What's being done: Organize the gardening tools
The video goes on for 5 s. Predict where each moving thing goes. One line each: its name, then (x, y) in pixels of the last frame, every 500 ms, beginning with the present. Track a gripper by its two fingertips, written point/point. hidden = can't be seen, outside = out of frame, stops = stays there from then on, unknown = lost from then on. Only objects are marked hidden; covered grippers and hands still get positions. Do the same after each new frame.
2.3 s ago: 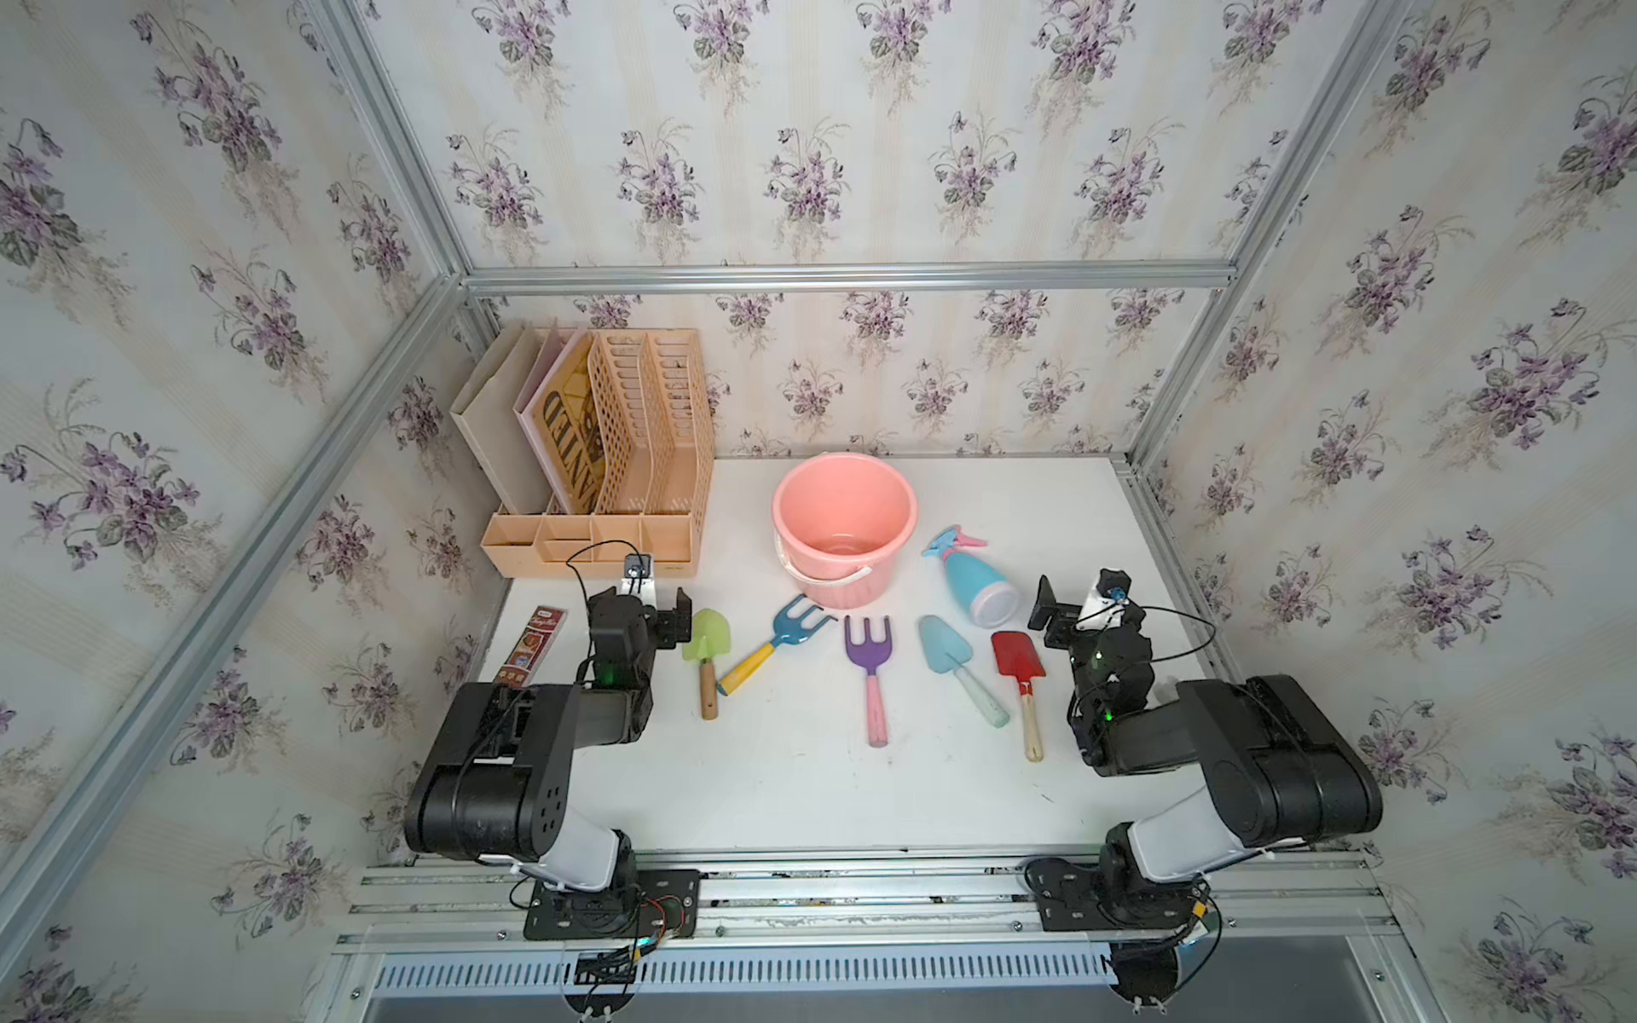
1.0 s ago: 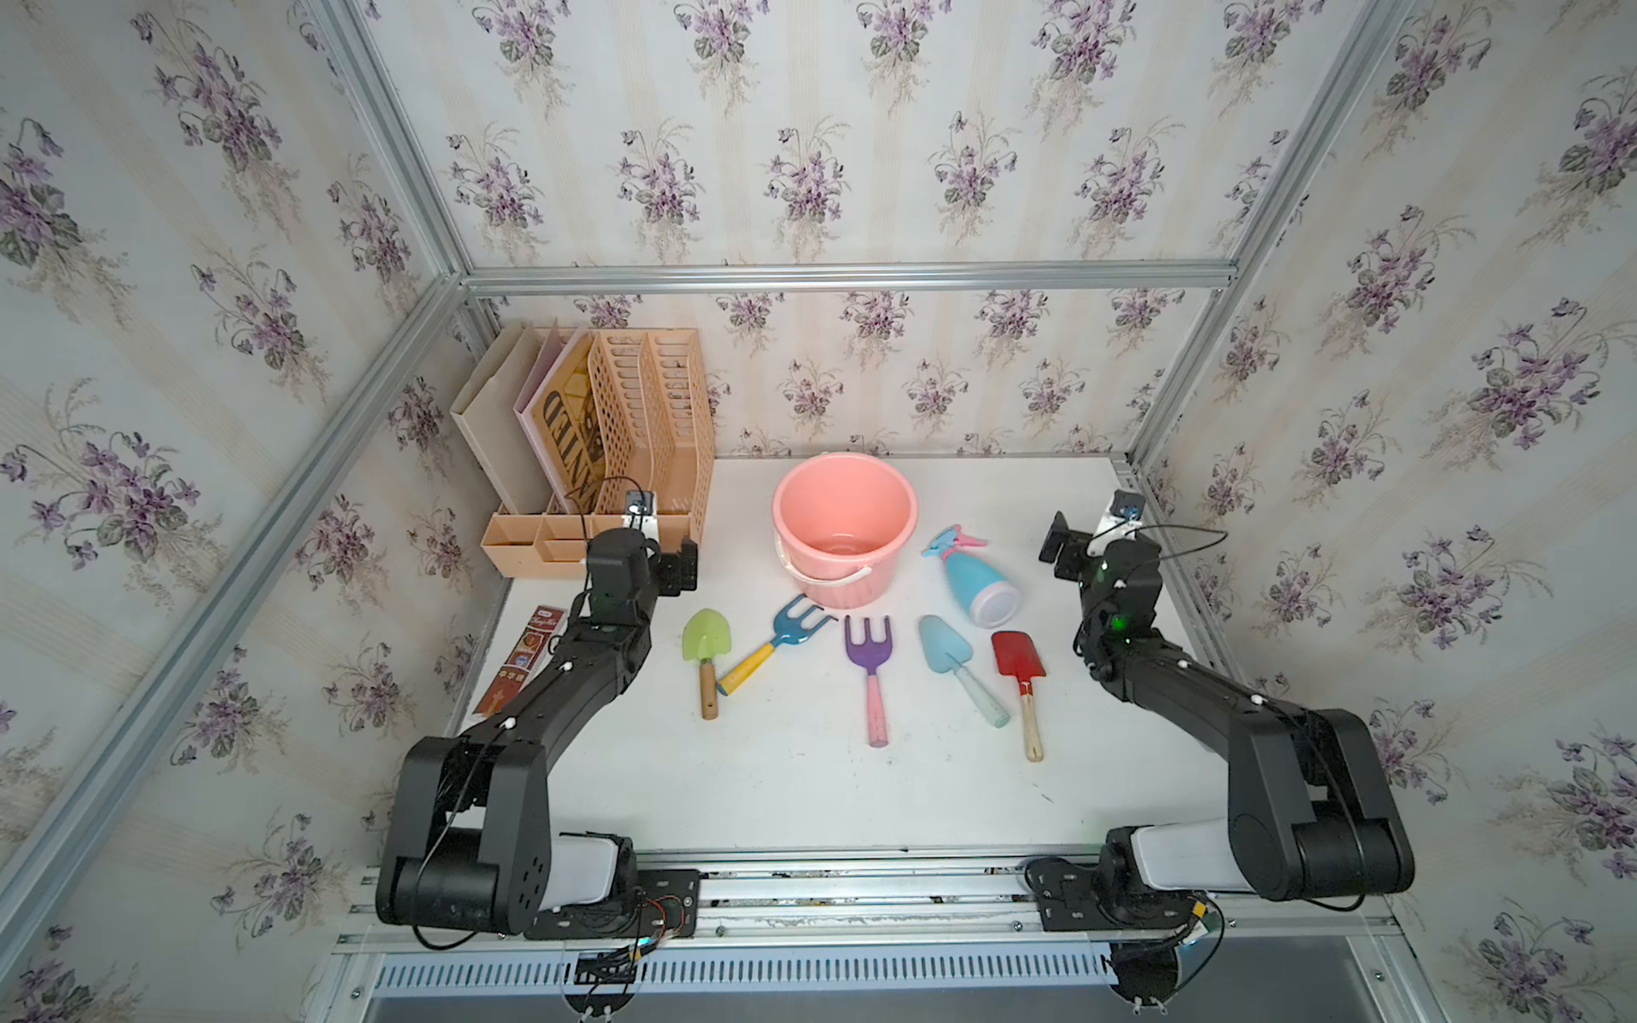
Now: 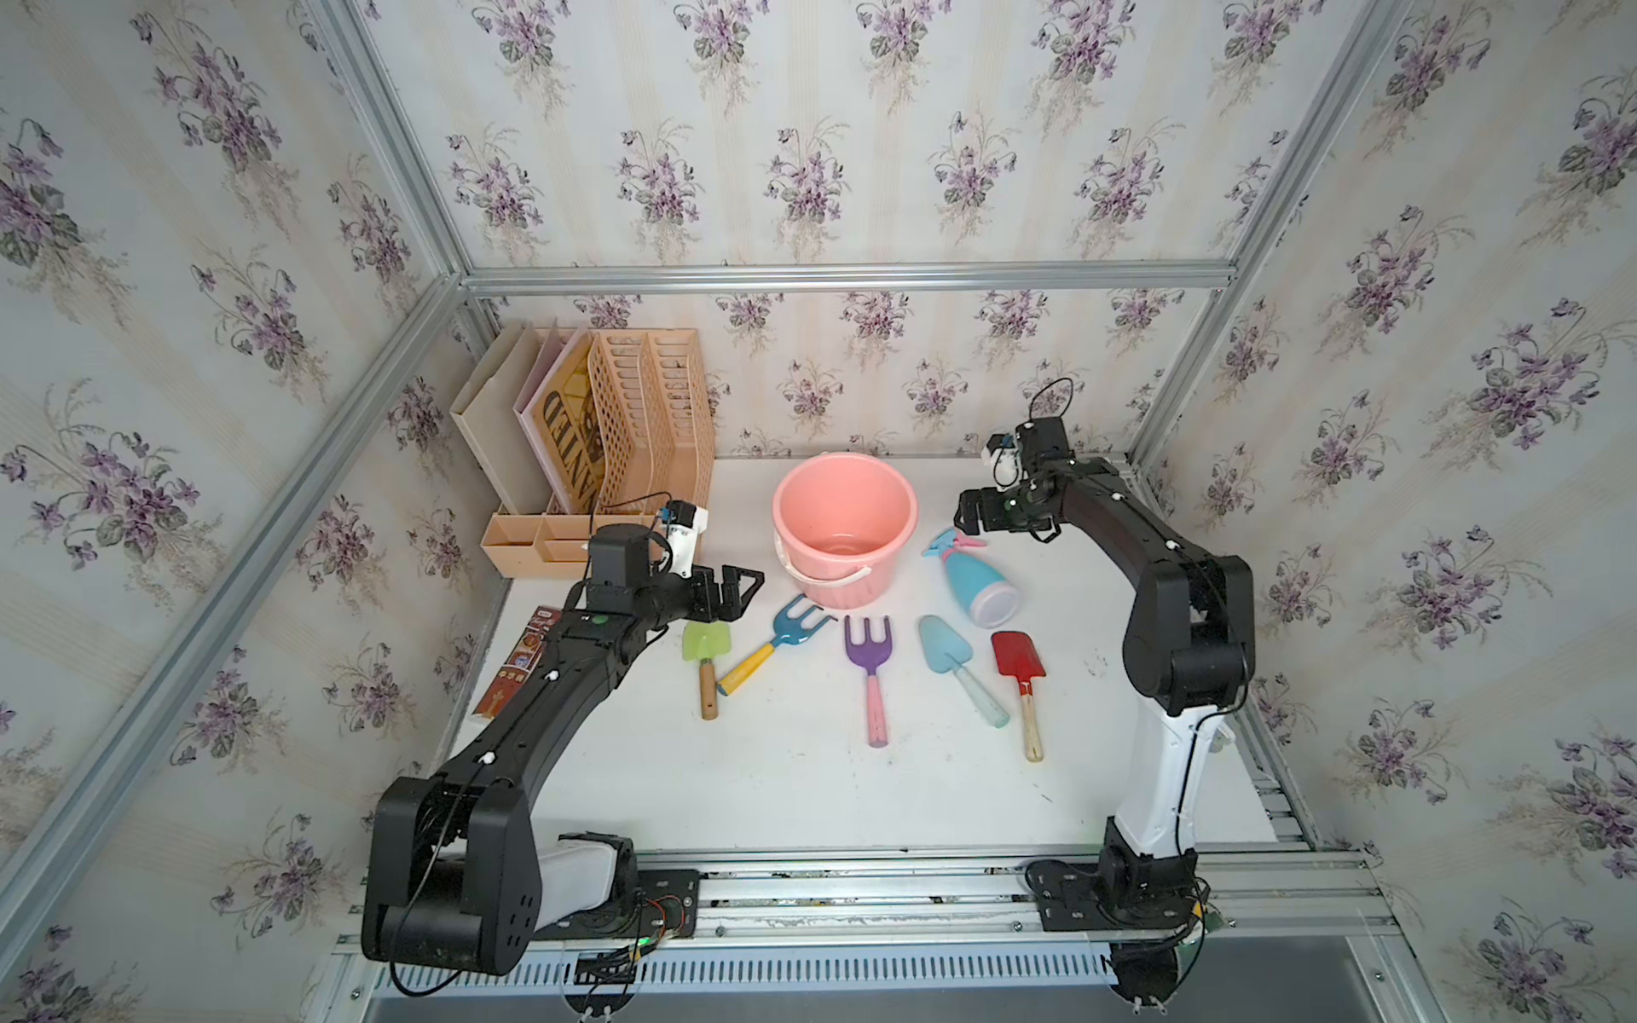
blue spray bottle: (977, 581) (977, 581) (985, 578) (982, 583) (987, 570) (995, 535) (991, 507) (988, 479) (982, 481) (980, 496) (992, 506)
robot's right gripper: (956, 522)/(1006, 519) (941, 549)/(978, 538) (938, 560)/(968, 549) (947, 562)/(964, 555) (957, 536)/(974, 531) (976, 493)/(996, 490) (985, 456)/(1006, 458) (981, 425)/(1001, 427) (976, 438)/(995, 440) (978, 451)/(997, 453) (965, 465)/(1009, 467)

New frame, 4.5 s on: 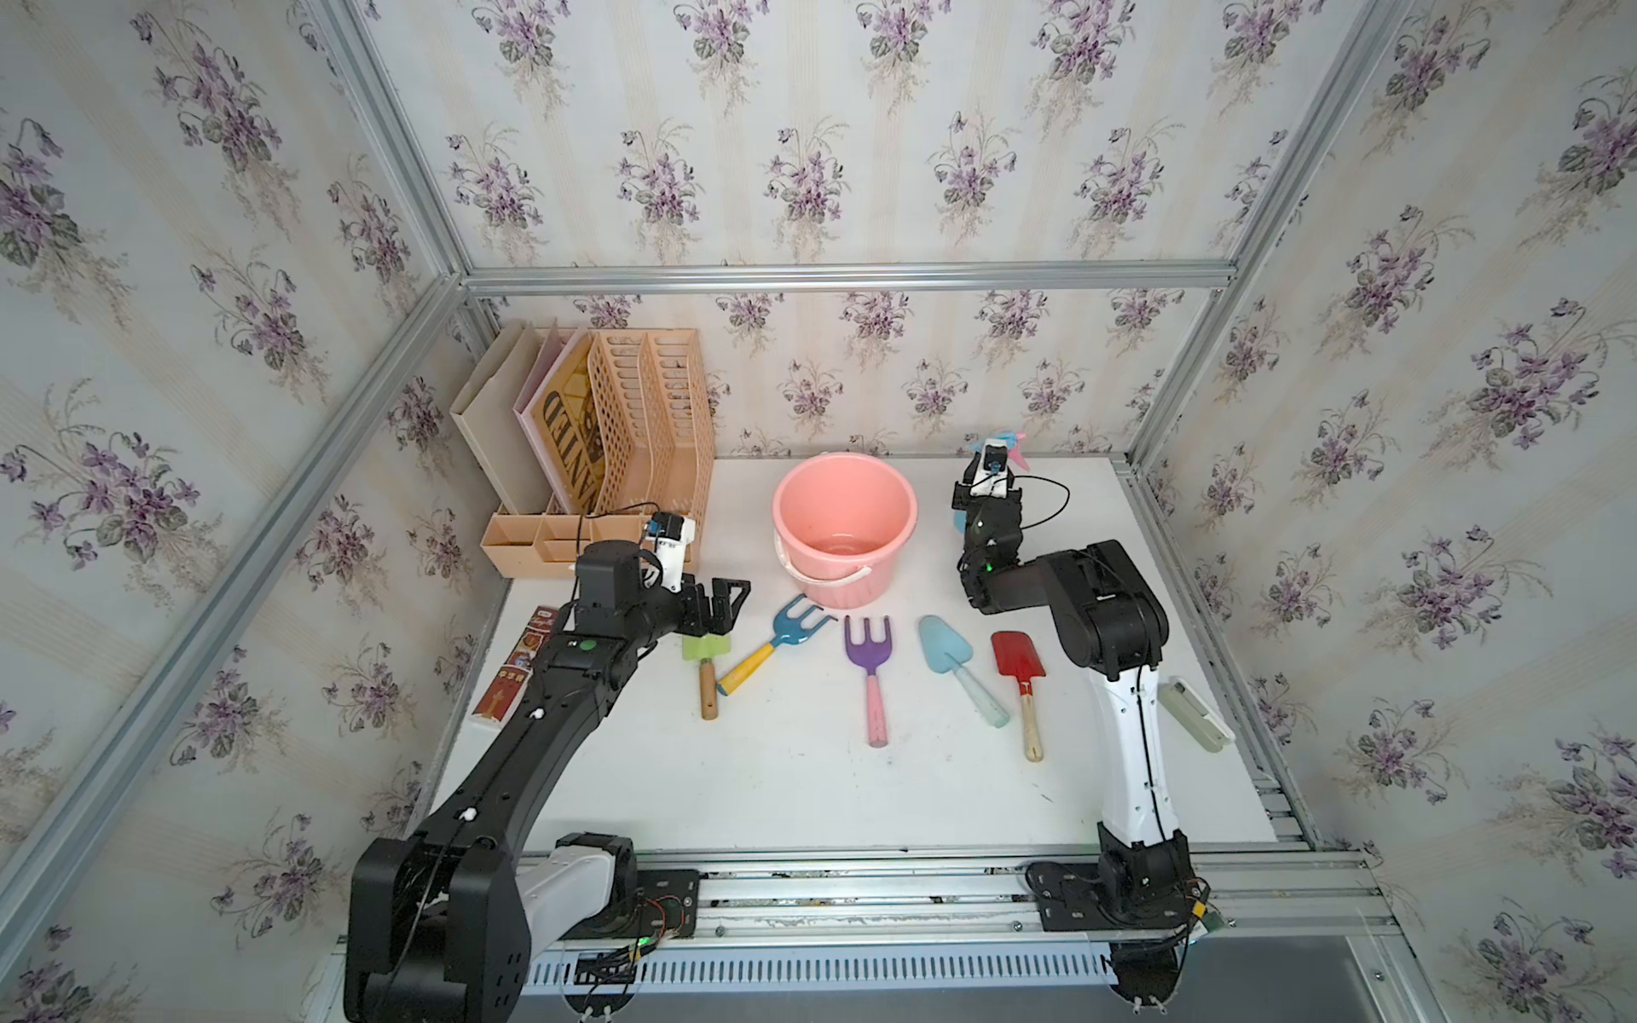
blue spray bottle: (980, 496) (992, 506) (1004, 516) (1016, 525) (1028, 535) (1077, 634) (1074, 632) (1072, 632) (1069, 632) (1067, 621) (1046, 591)
robot's right gripper: (978, 451)/(997, 453) (965, 465)/(1009, 467) (963, 466)/(1023, 470) (956, 446)/(1014, 450) (961, 445)/(1020, 448) (976, 398)/(1036, 405) (1016, 515)/(1066, 537) (1045, 638)/(1100, 666) (1081, 654)/(1135, 682) (1066, 651)/(1109, 666) (1037, 614)/(1068, 627)

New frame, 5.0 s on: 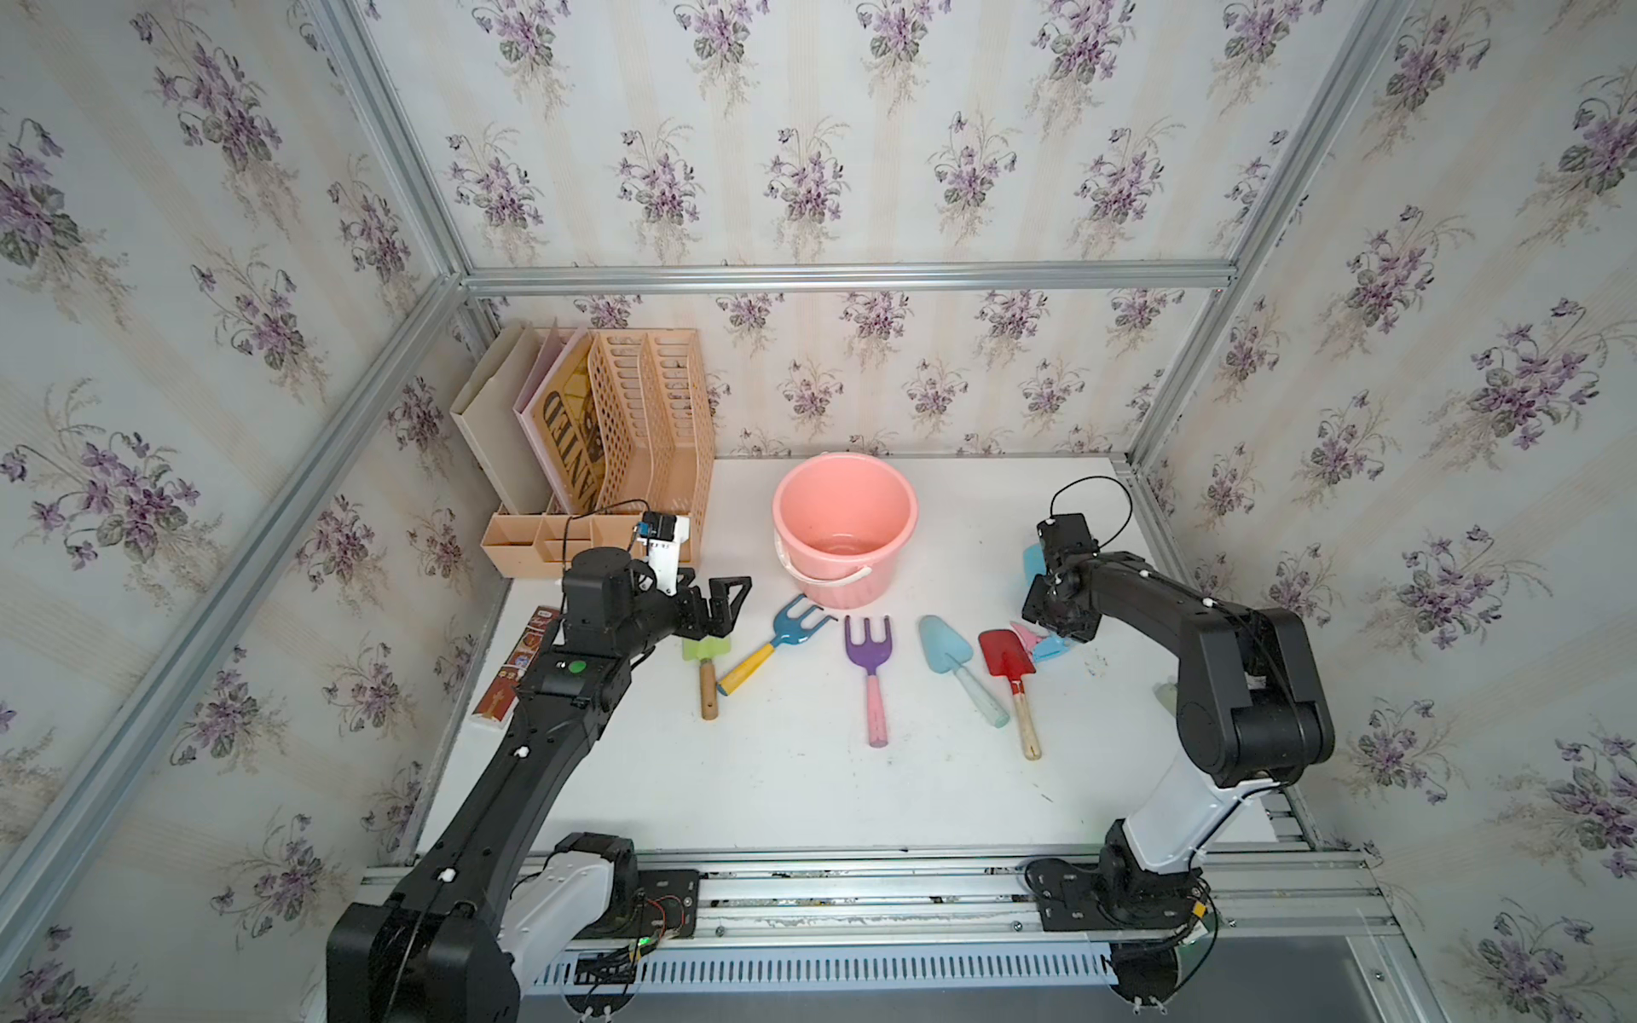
blue spray bottle: (1046, 591) (1051, 578) (1041, 532) (1018, 498) (1006, 468) (1028, 458) (1024, 459) (1021, 460) (1012, 504) (1008, 519) (1018, 518)
robot's right gripper: (1037, 614)/(1068, 627) (1039, 620)/(1062, 627) (1027, 567)/(1043, 574) (981, 483)/(988, 497) (980, 467)/(972, 483) (1001, 452)/(990, 465) (945, 493)/(935, 506) (986, 455)/(972, 463) (968, 493)/(956, 501) (967, 540)/(958, 555) (997, 510)/(1008, 524)

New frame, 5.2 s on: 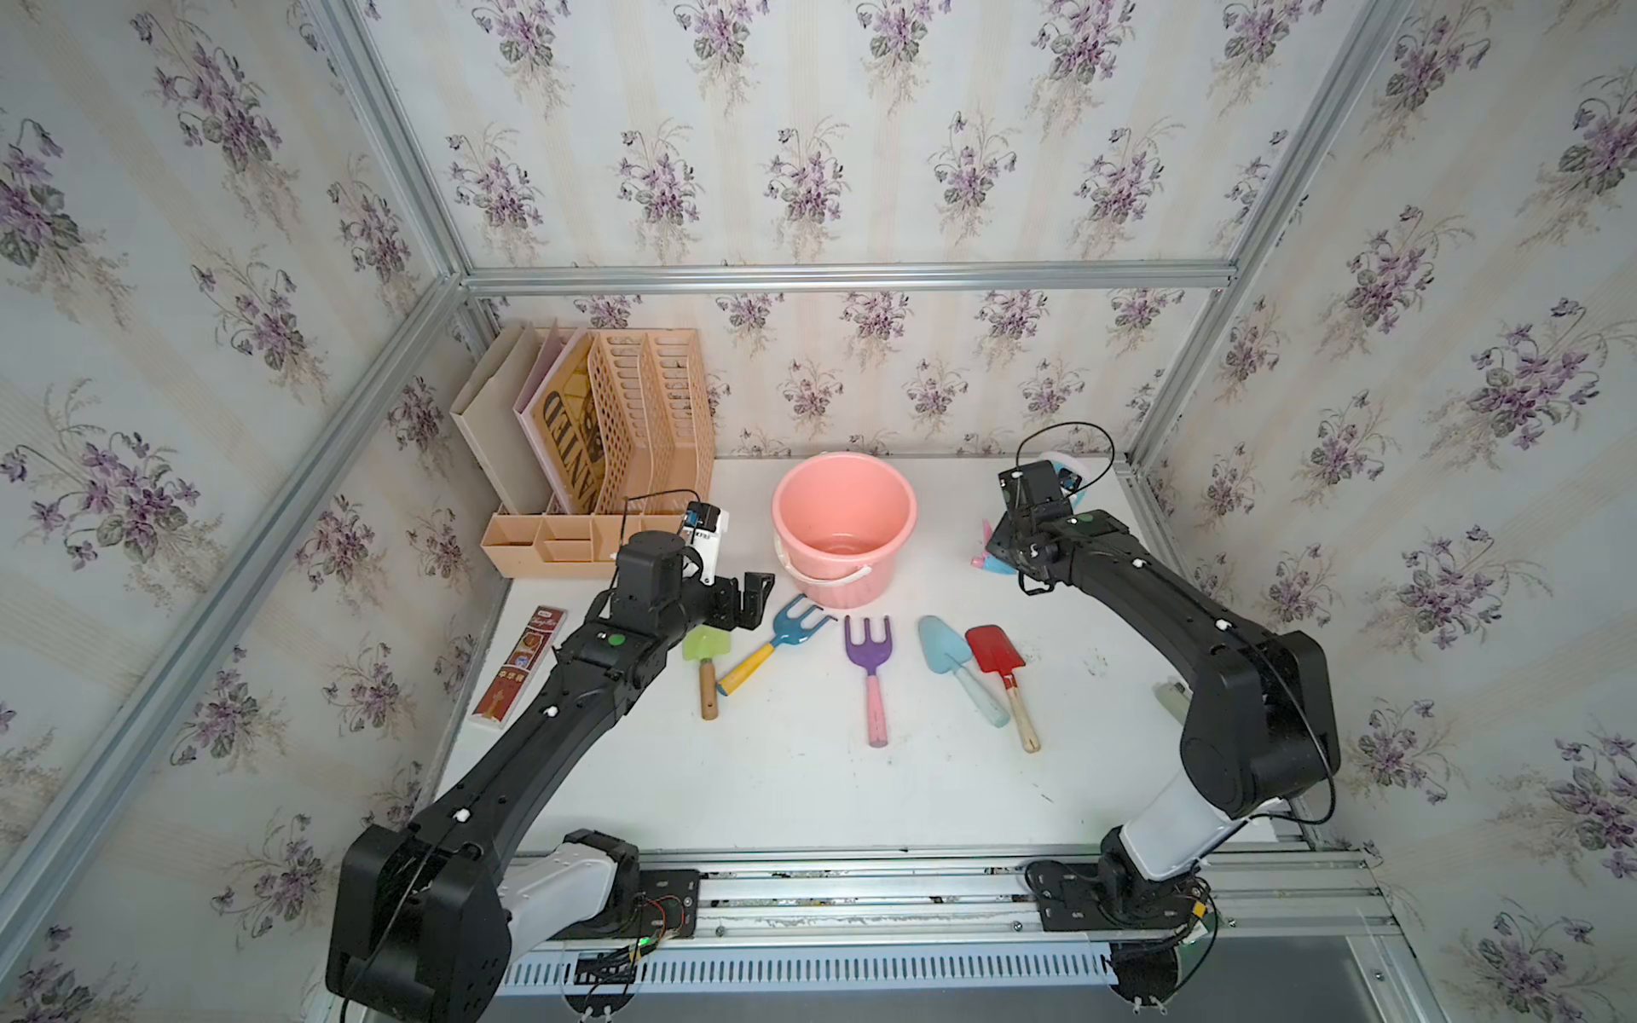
blue spray bottle: (1023, 522) (1015, 533) (1008, 544) (1000, 555) (999, 551) (994, 547) (992, 545) (992, 545) (1014, 552) stops
robot's right gripper: (1009, 543)/(1027, 552) (1003, 569)/(1022, 570) (997, 586)/(1015, 585) (994, 574)/(1035, 572) (977, 580)/(1023, 590) (939, 596)/(967, 621) (924, 566)/(948, 591) (945, 593)/(981, 614) (1029, 594)/(1066, 621) (1041, 534)/(1077, 563) (1028, 531)/(1056, 561)

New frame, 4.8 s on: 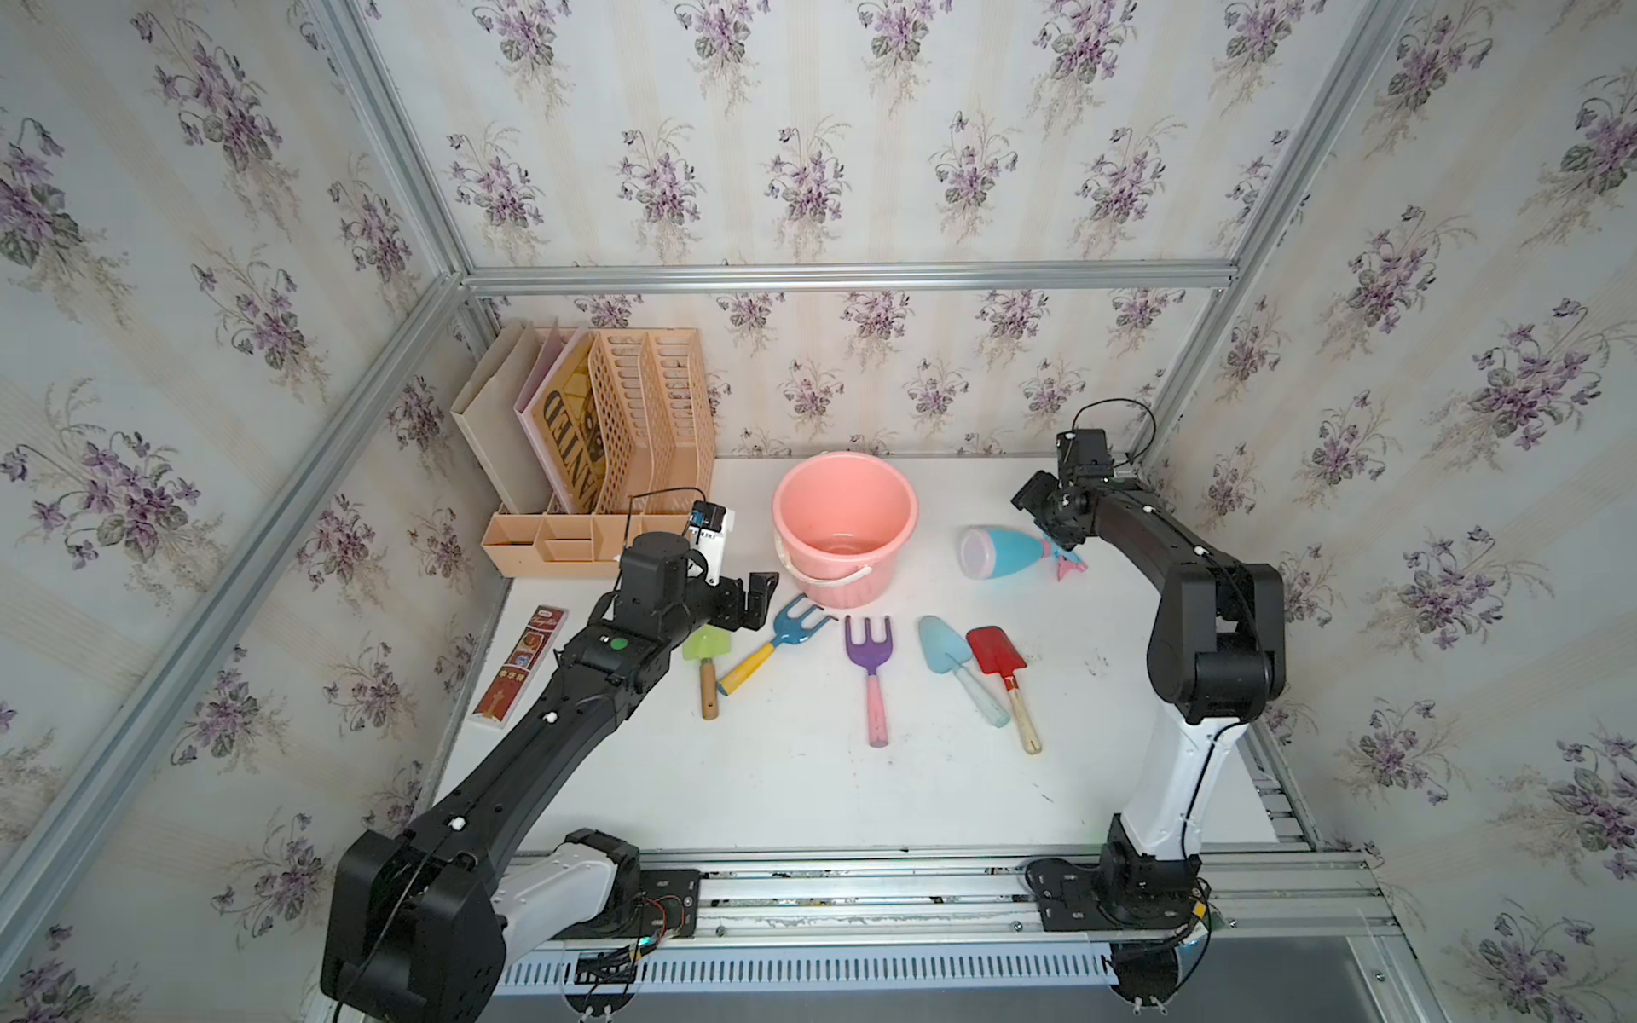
blue spray bottle: (1010, 550) (1016, 550) (1015, 553) (1009, 535) (1007, 508) (1012, 491) (1008, 494) (1010, 504) (1008, 509) (1008, 507) (1007, 494)
robot's right gripper: (1023, 500)/(1054, 528) (1037, 525)/(1055, 556) (1032, 536)/(1039, 549) (1028, 502)/(1037, 515) (1022, 465)/(1039, 474) (1015, 444)/(1032, 452) (1008, 449)/(1024, 455) (1008, 463)/(1025, 469) (1005, 469)/(1021, 475) (999, 464)/(1019, 470) (997, 451)/(1013, 456)

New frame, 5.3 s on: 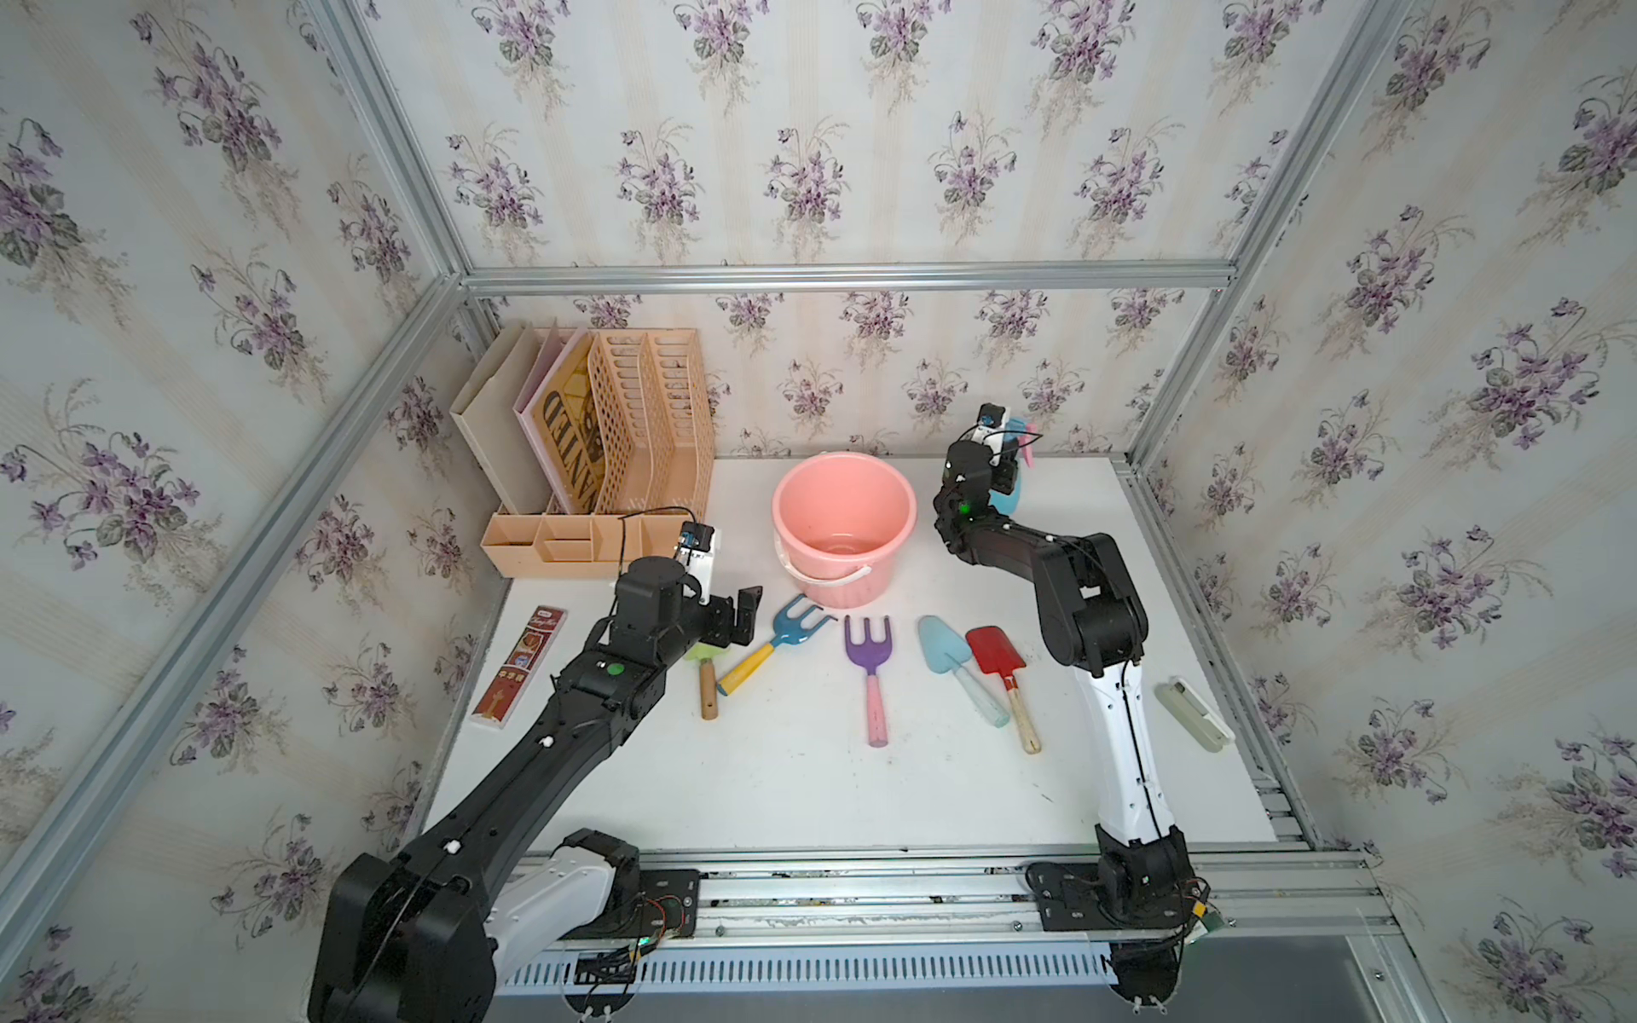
red shovel with wooden handle: (1003, 673) (1003, 673) (1003, 673) (1003, 673) (1003, 673) (1003, 673) (1003, 673) (1003, 673) (1010, 666) (1018, 619) (1008, 527)
robot's left gripper: (698, 576)/(760, 591) (700, 573)/(762, 588) (698, 574)/(760, 590) (698, 574)/(760, 589) (701, 574)/(762, 590) (702, 585)/(763, 600) (726, 602)/(783, 619) stops
robot's right gripper: (1001, 433)/(1017, 439) (1004, 438)/(1019, 444) (985, 451)/(1029, 464) (981, 449)/(1037, 463) (974, 484)/(1030, 496) (972, 561)/(1015, 575) (1002, 647)/(1030, 657) (1002, 687)/(1024, 693) (1008, 692)/(1025, 695) (1023, 653)/(1035, 656) (976, 534)/(989, 535)

